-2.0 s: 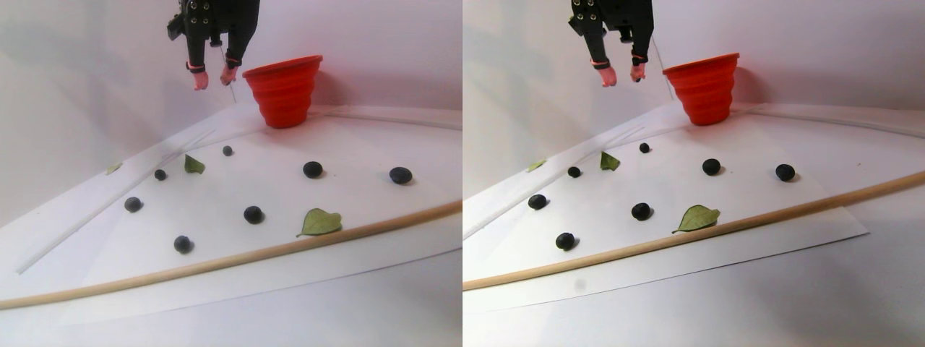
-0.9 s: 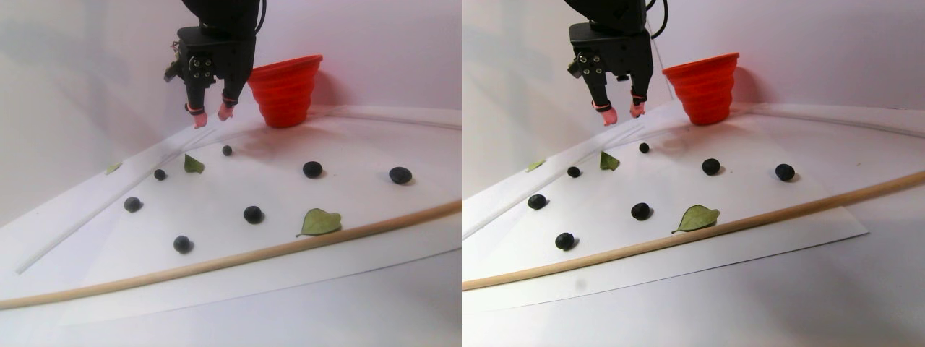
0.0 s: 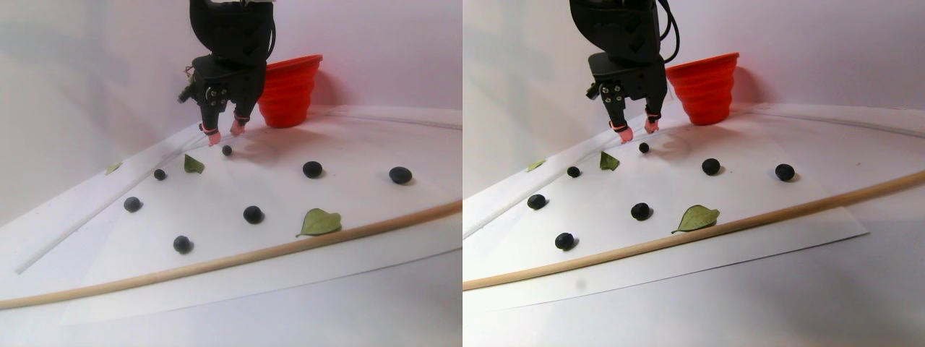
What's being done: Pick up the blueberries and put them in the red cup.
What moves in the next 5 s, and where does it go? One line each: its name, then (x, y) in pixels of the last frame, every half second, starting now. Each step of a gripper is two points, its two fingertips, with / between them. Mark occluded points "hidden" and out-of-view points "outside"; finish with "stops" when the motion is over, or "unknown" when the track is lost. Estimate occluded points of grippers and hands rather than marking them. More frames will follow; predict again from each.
small blueberry: (227, 150) (227, 150) (227, 150) (227, 150) (228, 150) (230, 150) (231, 144) (234, 131) (235, 116) (235, 101) (236, 88)
black gripper with pink tips: (215, 143)/(236, 134) (217, 147)/(236, 139) (215, 153)/(236, 145) (218, 157)/(237, 148) (219, 157)/(237, 149) (222, 156)/(238, 149) (223, 151)/(239, 142) (225, 137)/(241, 130) (226, 122)/(243, 115) (226, 106)/(243, 99) (227, 92)/(245, 86)

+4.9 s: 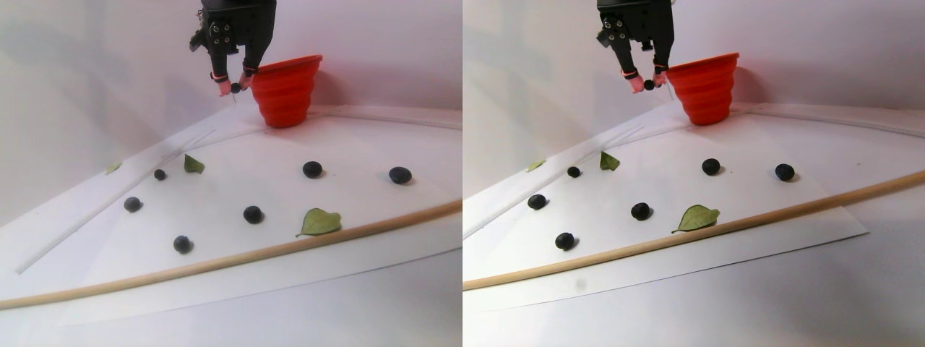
small blueberry: (236, 88) (238, 85) (244, 69) (257, 59) hidden hidden hidden hidden hidden hidden hidden
black gripper with pink tips: (227, 93)/(244, 87) (230, 91)/(247, 84) (234, 74)/(253, 68) (247, 65)/(266, 58) (253, 61)/(273, 53) (254, 61)/(277, 54) (264, 46)/(291, 38) (273, 46)/(301, 38) (286, 56)/(317, 46) (294, 71)/(328, 61) (299, 86)/(336, 77)

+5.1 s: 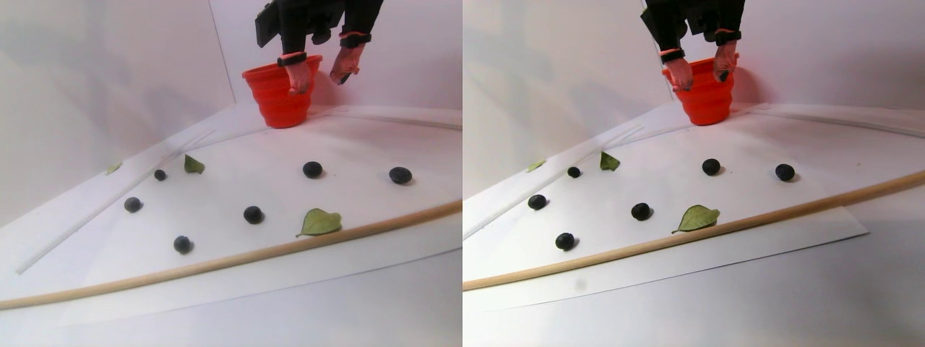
large blueberry: (312, 169) (312, 169) (312, 169) (312, 169) (312, 169) (312, 169) (312, 169) (312, 169) (312, 169) (313, 162) (315, 144)
black gripper with pink tips: (301, 90)/(338, 81) (301, 118)/(342, 109) (302, 140)/(343, 133) (301, 156)/(344, 149) (297, 165)/(341, 158) (293, 169)/(335, 163) (293, 175)/(334, 168) (295, 179)/(333, 173) (297, 179)/(330, 173) (299, 170)/(329, 165) (302, 151)/(331, 146)

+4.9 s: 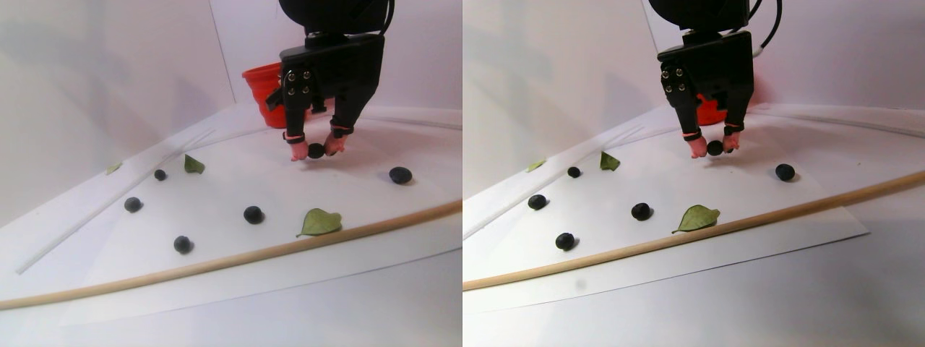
large blueberry: (315, 150) (315, 127) (315, 108) (309, 90) (303, 73) (296, 64) (290, 60) (287, 52) (286, 42) hidden hidden
black gripper with pink tips: (302, 158)/(331, 152) (301, 134)/(330, 129) (301, 114)/(330, 107) (294, 97)/(323, 89) (289, 79)/(317, 73) (284, 71)/(309, 64) (278, 67)/(303, 60) (275, 58)/(299, 50) (274, 49)/(298, 41) (272, 53)/(298, 45) (271, 59)/(298, 52)

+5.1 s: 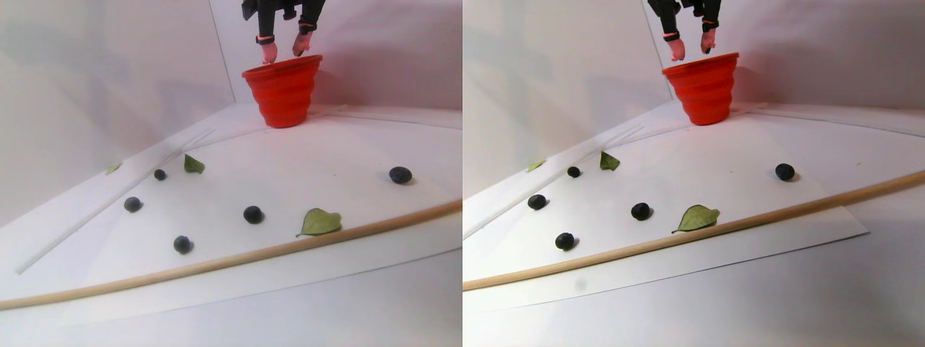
black gripper with pink tips: (270, 61)/(298, 54) (278, 59)/(309, 51) (288, 61)/(322, 52) (305, 78)/(343, 69) (321, 96)/(362, 86) (337, 115)/(381, 104) (347, 139)/(391, 128) (351, 165)/(395, 155) (358, 165)/(401, 155) (365, 175)/(410, 163) (370, 179)/(413, 169)

